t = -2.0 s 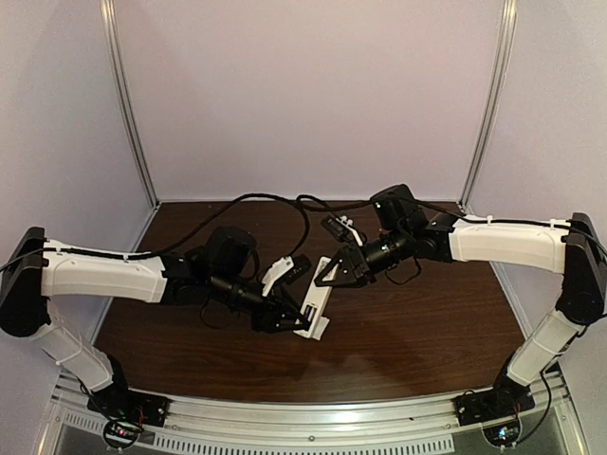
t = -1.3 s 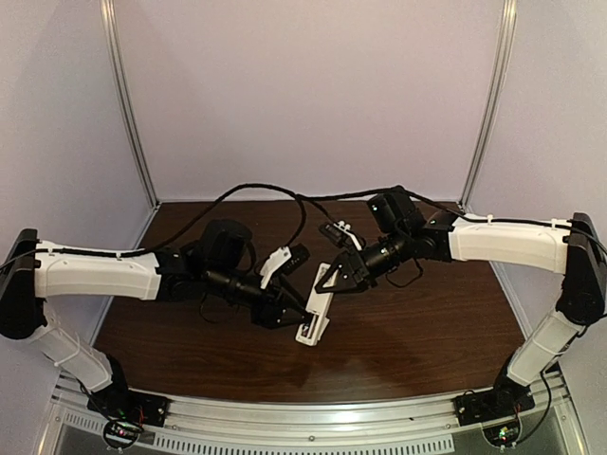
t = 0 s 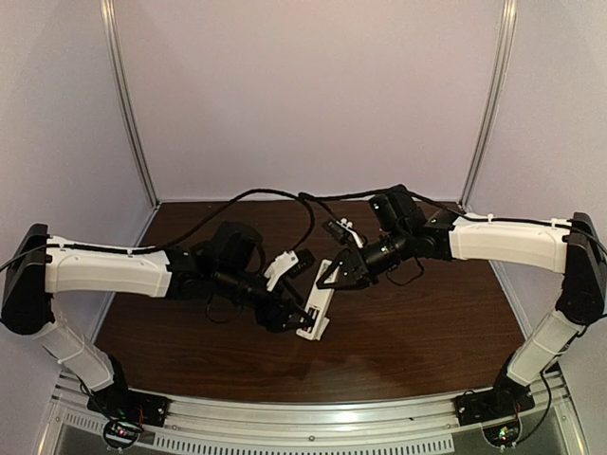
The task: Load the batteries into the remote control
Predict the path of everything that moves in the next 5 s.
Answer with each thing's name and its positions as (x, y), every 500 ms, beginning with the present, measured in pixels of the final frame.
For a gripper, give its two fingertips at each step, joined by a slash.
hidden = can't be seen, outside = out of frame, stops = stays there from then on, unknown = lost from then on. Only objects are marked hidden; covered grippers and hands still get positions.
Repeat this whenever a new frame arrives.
white remote control: (318, 300) (331, 288) (344, 276) (342, 270) (341, 269) (339, 275) (331, 285) (316, 290) (309, 293) stops
dark purple battery: (308, 318) (319, 305) (331, 290) (327, 284) (326, 282) (324, 288) (316, 297) (301, 300) (293, 302) stops
orange battery: hidden hidden (209, 277) hidden (209, 277) (222, 265) (249, 265) (275, 294) (287, 303) stops
robot's left gripper: (302, 302)/(312, 322) (233, 250)/(253, 255) (199, 270)/(216, 271) (201, 277)/(211, 278) (207, 273)/(212, 273) (212, 274)/(215, 275) (246, 261)/(248, 263) (276, 298)/(278, 300) (286, 304)/(287, 307) stops
robot's right gripper: (319, 285)/(323, 287) (345, 270)/(348, 272) (350, 263)/(352, 265) (347, 256)/(349, 259) (347, 256)/(348, 259) (347, 262)/(348, 265) (337, 276)/(338, 280) (321, 278)/(322, 282) (316, 281)/(316, 285) stops

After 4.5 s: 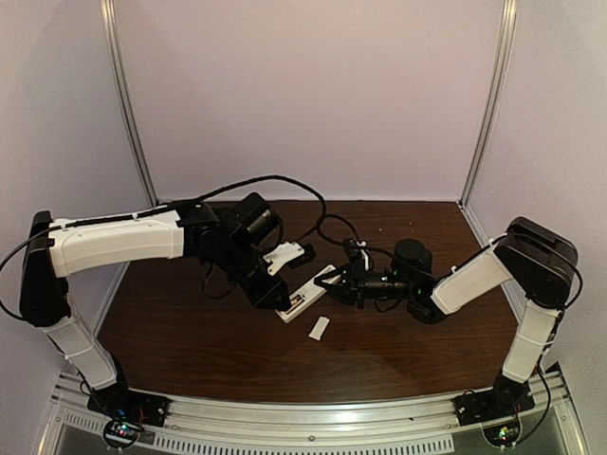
white remote control: (308, 294) (308, 294) (308, 295) (307, 296) (306, 291) (305, 293) (305, 295) (302, 300) (300, 304) (297, 309) (295, 311)
dark purple battery: (292, 302) (292, 302) (292, 303) (290, 304) (288, 300) (288, 303) (288, 304) (286, 310) (283, 316) (281, 322) (280, 325)
orange battery: (289, 304) (289, 305) (289, 307) (288, 311) (286, 307) (287, 309) (288, 309) (287, 316) (285, 322) (283, 328) (282, 331)
robot's left gripper: (287, 306)/(289, 308) (287, 306)/(289, 309) (286, 306)/(291, 312) (277, 278)/(292, 297) (257, 283)/(272, 314) (265, 288)/(278, 316) (266, 291)/(279, 318) (270, 291)/(279, 317) (258, 280)/(258, 304) (278, 318)/(274, 335) (278, 330)/(274, 344)
robot's right gripper: (315, 281)/(316, 285) (315, 282)/(316, 286) (315, 283)/(315, 287) (314, 284)/(315, 288) (314, 278)/(314, 282) (312, 280)/(312, 284) (311, 281)/(312, 285) (310, 278)/(310, 282) (310, 287)/(310, 291) (301, 294)/(302, 298) (299, 297)/(300, 301)

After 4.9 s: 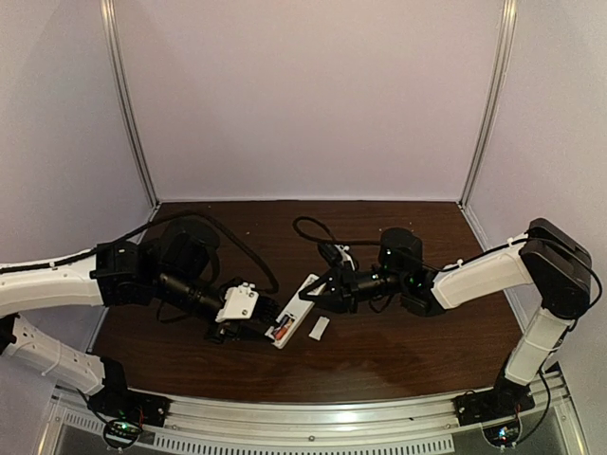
white remote control: (295, 311) (295, 312) (295, 313) (295, 316) (295, 317) (301, 307) (307, 297) (309, 293) (311, 289) (330, 282) (360, 273)
dark purple battery: (280, 325) (280, 326) hidden hidden (279, 332) (285, 322) (291, 312) (293, 309) (295, 306) (313, 297) (344, 285)
orange battery: (283, 331) (282, 332) (282, 334) (282, 336) (283, 337) (288, 328) (294, 319) (296, 316) (299, 310) (317, 300) (346, 289)
robot's left gripper: (278, 327)/(273, 342) (278, 332)/(275, 342) (279, 334)/(277, 341) (284, 335)/(282, 340) (289, 327)/(288, 335) (267, 261)/(277, 310) (288, 285)/(299, 312) (289, 291)/(297, 307) (294, 300)/(300, 314) (288, 286)/(301, 308) (279, 299)/(297, 316)
robot's right gripper: (300, 296)/(301, 300) (298, 297)/(299, 301) (298, 297)/(299, 301) (299, 300)/(300, 304) (300, 302)/(301, 306) (305, 293)/(306, 296) (311, 278)/(313, 279) (313, 278)/(315, 279) (314, 278)/(316, 279) (325, 270)/(327, 271) (378, 253)/(380, 255)

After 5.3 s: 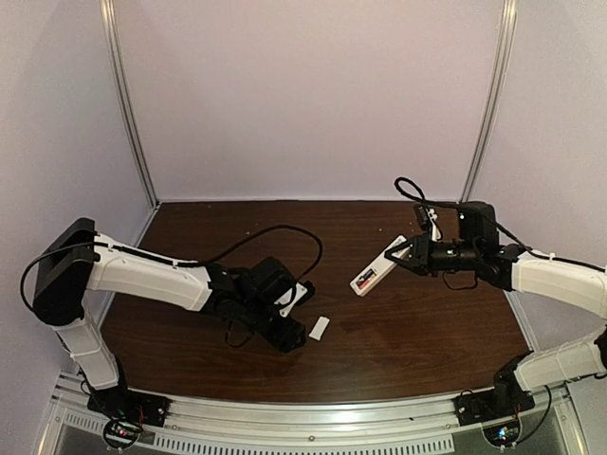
white remote control: (380, 266) (381, 266) (381, 266) (381, 267) (379, 269) (378, 276) (363, 284) (349, 291) (345, 293) stops
white battery cover: (320, 328) (320, 328) (319, 328) (317, 329) (313, 330) (309, 323) (314, 312) (320, 301) stops
dark purple battery: (364, 277) (366, 277) (366, 277) (365, 278) (364, 280) (361, 286) (347, 293) (332, 301) hidden hidden hidden
orange battery: (366, 282) (367, 282) (367, 282) (367, 282) (365, 285) (363, 290) (349, 298) (334, 305) (330, 307) stops
robot's left gripper: (285, 328)/(304, 343) (301, 327)/(321, 342) (308, 326)/(324, 337) (312, 335)/(319, 343) (312, 336)/(318, 342) (299, 324)/(305, 331) (301, 297)/(306, 305) (309, 300)/(314, 308) (312, 301)/(317, 309) stops
robot's right gripper: (386, 254)/(389, 257) (388, 255)/(391, 257) (388, 255)/(391, 257) (388, 255)/(391, 257) (387, 256)/(389, 258) (384, 263)/(386, 266) (375, 269)/(376, 273) (356, 279)/(357, 283) (350, 282)/(351, 286) stops

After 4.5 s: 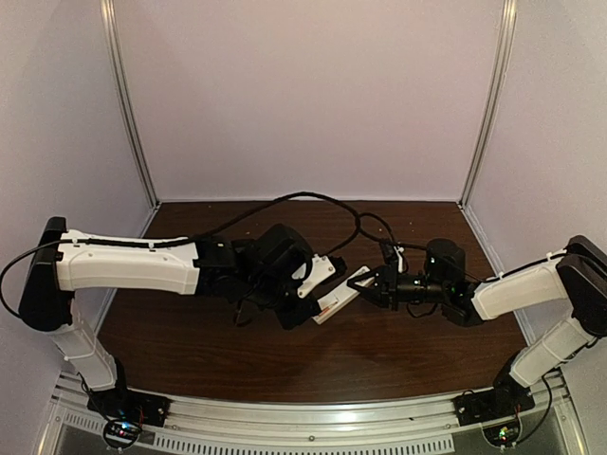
white battery cover: (324, 302) (323, 303) (323, 303) (319, 308) (312, 316) (295, 355) (295, 369) stops
robot's left gripper: (313, 304)/(318, 312) (314, 304)/(318, 313) (312, 306)/(317, 314) (312, 308)/(317, 316) (308, 306)/(317, 321) (301, 295)/(316, 318) (274, 340)/(284, 362) (281, 360)/(280, 383) (292, 358)/(290, 379) (305, 316)/(313, 347) (322, 295)/(338, 317)
robot's right gripper: (348, 283)/(349, 287) (348, 282)/(349, 285) (347, 282)/(349, 285) (346, 285)/(347, 289) (344, 287)/(346, 291) (346, 284)/(348, 287) (351, 286)/(353, 290) (352, 291)/(353, 294) (351, 295)/(352, 298) (350, 293)/(351, 296) (345, 294)/(347, 298)

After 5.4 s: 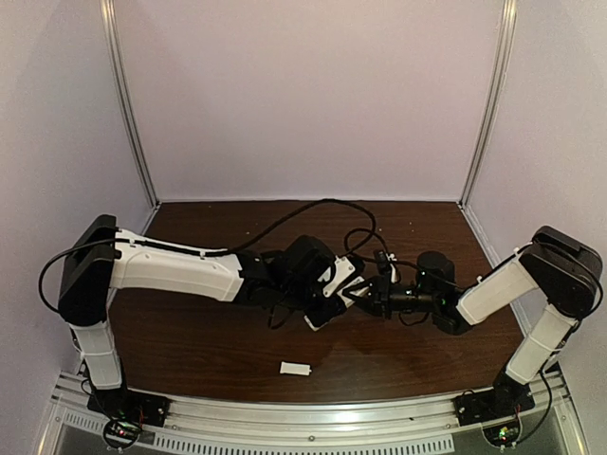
white remote control: (337, 303) (319, 319) (304, 327) (309, 334) stops
white battery cover: (295, 369) (295, 369) (295, 369) (295, 369) (295, 369) (295, 369) (295, 369) (296, 368) (297, 361) (285, 330) (285, 333)
robot's left gripper: (334, 298)/(343, 309) (315, 318)/(323, 330) (302, 322)/(308, 334) (308, 329)/(313, 343) (302, 304)/(310, 335) (286, 347)/(283, 371) (291, 360)/(288, 379) (292, 363)/(291, 373) (290, 357)/(290, 366) (277, 326)/(280, 334) (277, 331)/(280, 339)
robot's right gripper: (343, 293)/(345, 296) (356, 271)/(365, 291) (383, 241)/(402, 249) (400, 240)/(421, 245) (394, 248)/(413, 249) (380, 258)/(395, 258) (376, 262)/(390, 262) (374, 265)/(389, 265) (369, 269)/(383, 272) (349, 270)/(363, 280) (326, 277)/(333, 297)

